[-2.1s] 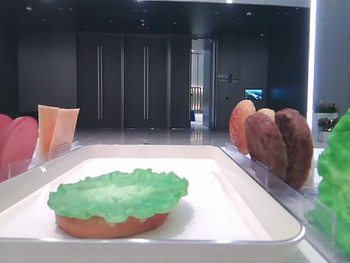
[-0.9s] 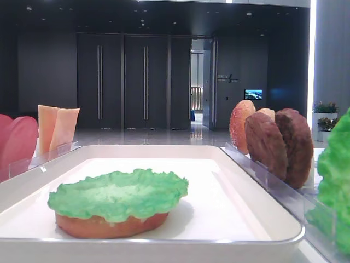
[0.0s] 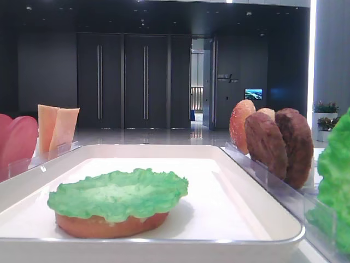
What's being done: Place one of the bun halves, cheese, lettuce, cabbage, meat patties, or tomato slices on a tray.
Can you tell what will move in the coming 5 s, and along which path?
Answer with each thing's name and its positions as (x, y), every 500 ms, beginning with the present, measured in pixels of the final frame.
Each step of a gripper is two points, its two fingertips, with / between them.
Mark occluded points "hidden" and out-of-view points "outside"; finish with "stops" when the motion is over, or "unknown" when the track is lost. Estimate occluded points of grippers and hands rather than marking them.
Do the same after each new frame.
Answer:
robot's left gripper: outside outside outside outside outside/(11, 32) outside/(36, 61) (7, 90)/(62, 95) (13, 118)/(66, 124) (16, 127)/(62, 132) (16, 129)/(54, 134) (23, 132)/(38, 134)

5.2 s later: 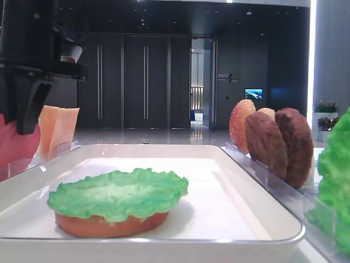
red tomato slice: (17, 151) (14, 137) (25, 105) (43, 72) (101, 87) (121, 106) (128, 134) (129, 145) (129, 152) (129, 156) (128, 160)
robot's left gripper: (20, 132)/(25, 133) (4, 125)/(9, 126) (18, 87)/(23, 87) (39, 48)/(46, 46) (91, 68)/(97, 63) (101, 89)/(107, 84) (109, 117)/(115, 112) (114, 135)/(120, 130) (114, 138)/(119, 133) (114, 138)/(119, 133) (110, 142)/(116, 138)

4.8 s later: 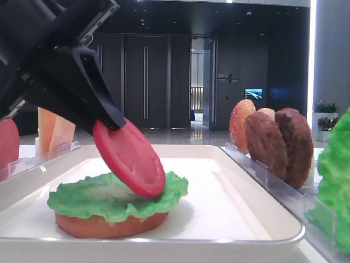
red tomato slice: (129, 157) (124, 166) (115, 174) (109, 189) stops
robot's left gripper: (113, 139)/(118, 134) (109, 147)/(114, 142) (77, 168)/(130, 128) (40, 148)/(99, 110) outside/(25, 52) outside outside outside stops

